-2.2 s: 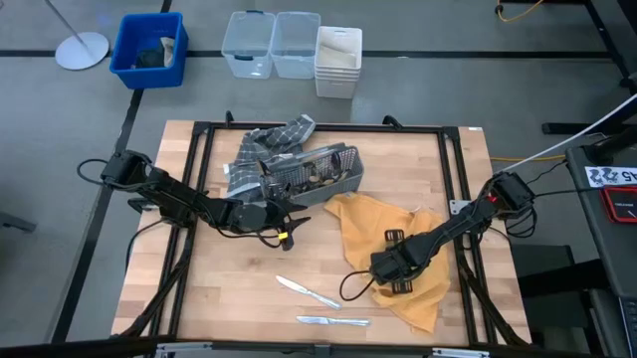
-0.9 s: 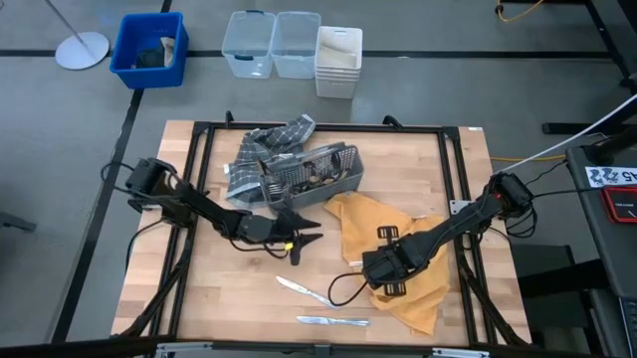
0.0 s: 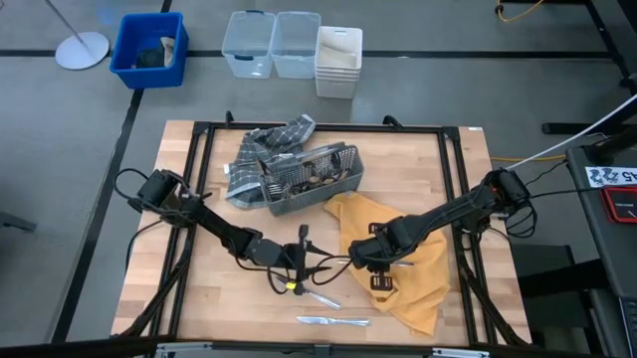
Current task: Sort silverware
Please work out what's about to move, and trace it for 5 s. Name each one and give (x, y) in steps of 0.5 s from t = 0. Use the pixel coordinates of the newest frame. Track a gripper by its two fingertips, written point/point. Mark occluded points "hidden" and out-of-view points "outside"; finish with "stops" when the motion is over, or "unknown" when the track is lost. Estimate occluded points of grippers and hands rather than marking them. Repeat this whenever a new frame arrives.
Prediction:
silver table knife: (374, 262) (362, 263) (356, 265) (355, 265) (355, 264) (352, 257) (349, 251) (338, 234) (323, 209) (320, 199) (329, 198)
robot's left gripper: (333, 256)/(332, 267) (332, 261)/(330, 271) (337, 259)/(335, 269) (336, 261)/(335, 267) (335, 264)/(335, 264) (336, 263)/(336, 264) (336, 257)/(336, 258) (327, 235)/(327, 236) (309, 207)/(309, 207) stops
robot's right gripper: (372, 267)/(372, 264) (362, 270)/(362, 267) (353, 270)/(353, 267) (353, 270)/(353, 267) (353, 270)/(353, 267) (356, 273)/(356, 268) (381, 263)/(381, 258) (382, 237)/(383, 232) (397, 199)/(398, 193) (367, 211)/(368, 206) (351, 204)/(351, 199)

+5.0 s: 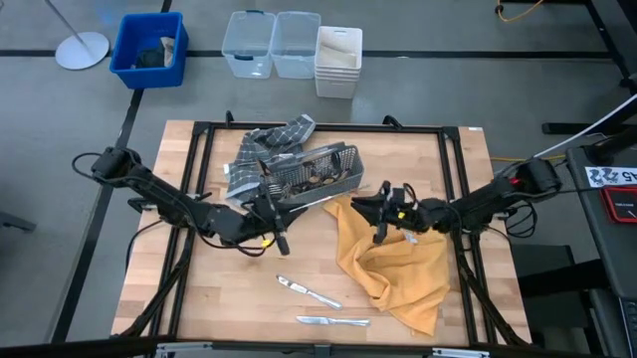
silver table knife: (329, 198) (333, 197) (336, 199) (339, 203) (343, 208) (344, 209) (345, 209) (345, 209) (344, 208) (344, 208) (340, 202)
robot's left gripper: (306, 206)/(306, 206) (309, 205)/(309, 206) (309, 205)/(309, 206) (309, 205)/(310, 208) (308, 205)/(310, 210) (306, 211)/(307, 216) (298, 222)/(299, 227) stops
robot's right gripper: (351, 204)/(351, 199) (331, 209)/(331, 203) (330, 206)/(330, 205) (331, 201)/(331, 201) (330, 199)/(330, 199) (323, 211)/(323, 209) (333, 217)/(334, 209) (346, 207)/(347, 200) (352, 210)/(351, 203) (352, 211)/(352, 204) (353, 202)/(353, 199)

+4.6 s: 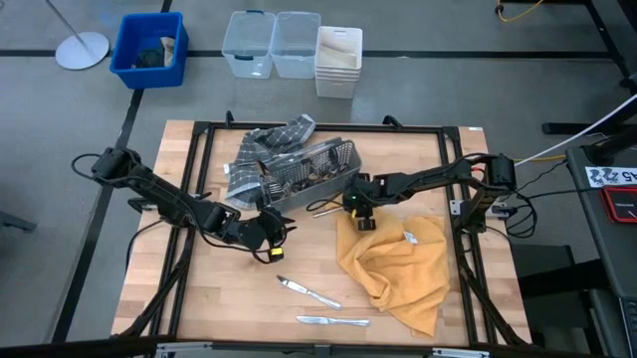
silver table knife: (344, 208) (339, 201) (338, 201) (338, 200) (336, 200) (334, 204) (332, 208) (330, 211) (330, 211) (330, 209) (323, 206)
robot's left gripper: (295, 222)/(296, 227) (295, 222)/(296, 227) (295, 222)/(296, 227) (295, 222)/(296, 227) (297, 222)/(298, 227) (291, 222)/(292, 227) (304, 209)/(305, 215) (313, 212)/(313, 217) (308, 214)/(309, 219) (308, 212)/(309, 214) (308, 212)/(308, 213)
robot's right gripper: (353, 208)/(352, 201) (353, 201)/(353, 200) (353, 201)/(353, 200) (354, 201)/(354, 201) (356, 203)/(356, 203) (354, 199)/(354, 199) (343, 195)/(343, 195) (343, 206)/(343, 206) (343, 207)/(343, 207) (343, 207)/(343, 207) (339, 207)/(338, 204)

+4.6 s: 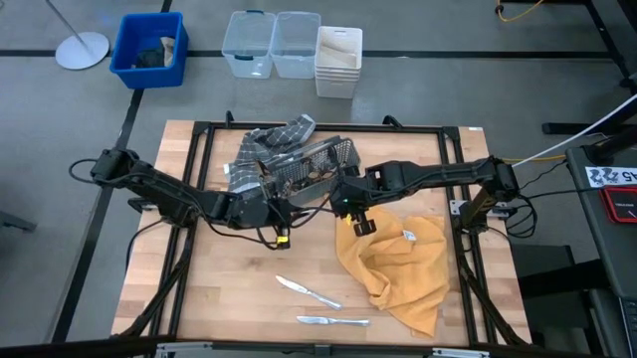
silver table knife: (329, 208) (322, 205) (315, 202) (288, 199) (277, 204) (276, 205) (276, 210) (276, 215) (278, 219) (279, 224) (279, 225)
robot's left gripper: (308, 213)/(308, 213) (308, 213)/(308, 213) (303, 207)/(303, 208) (269, 204)/(269, 205) (253, 217)/(254, 218) (261, 225)/(261, 226) (260, 227)/(261, 227) (258, 232)/(259, 233) (256, 237)/(256, 238) stops
robot's right gripper: (343, 207)/(343, 207) (339, 208)/(338, 202) (352, 202)/(352, 194) (369, 199)/(370, 192) (336, 201)/(337, 195) (298, 192)/(299, 186) (292, 211)/(293, 204) (293, 207)/(294, 201) (293, 217)/(293, 209) (295, 225)/(293, 217) (295, 222)/(294, 214)

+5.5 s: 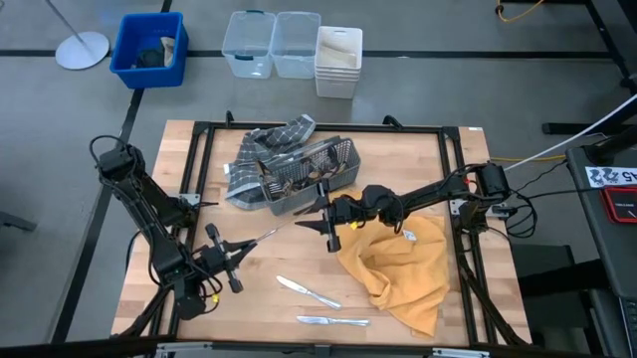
silver table knife: (281, 227) (281, 229) (276, 233) (275, 206) (276, 189) (285, 186) (280, 187) (278, 185) (278, 185) (277, 188) (280, 192)
robot's left gripper: (256, 241)/(257, 242) (257, 241)/(257, 241) (256, 238)/(259, 244) (248, 234)/(251, 243) (242, 238)/(244, 248) stops
robot's right gripper: (296, 224)/(294, 216) (296, 223)/(295, 222) (296, 222)/(296, 222) (294, 206)/(294, 206) (294, 187)/(294, 187) (303, 179)/(304, 179) (298, 181)/(298, 181) (296, 177)/(296, 177) (296, 174)/(296, 174) (292, 183)/(292, 183) (287, 194)/(287, 194)

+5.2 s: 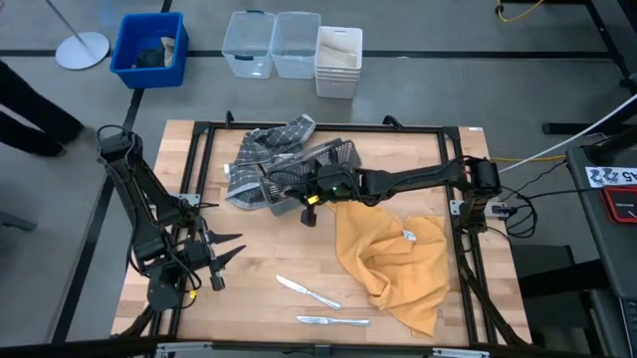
silver table knife: (282, 194) (288, 194) (291, 193) stops
robot's left gripper: (243, 236)/(245, 245) (243, 236)/(245, 245) (243, 236)/(245, 245) (262, 235)/(265, 244) (288, 272)/(287, 281) (294, 279)/(292, 287) (297, 283)/(296, 291) stops
robot's right gripper: (285, 195)/(285, 195) (282, 196)/(283, 190) (282, 189)/(283, 180) (306, 220)/(306, 210) (331, 265)/(330, 255) (334, 309)/(332, 299) (315, 301)/(316, 291) (306, 301)/(307, 292) (308, 293)/(310, 285) (307, 283)/(309, 275) (310, 281)/(311, 278)

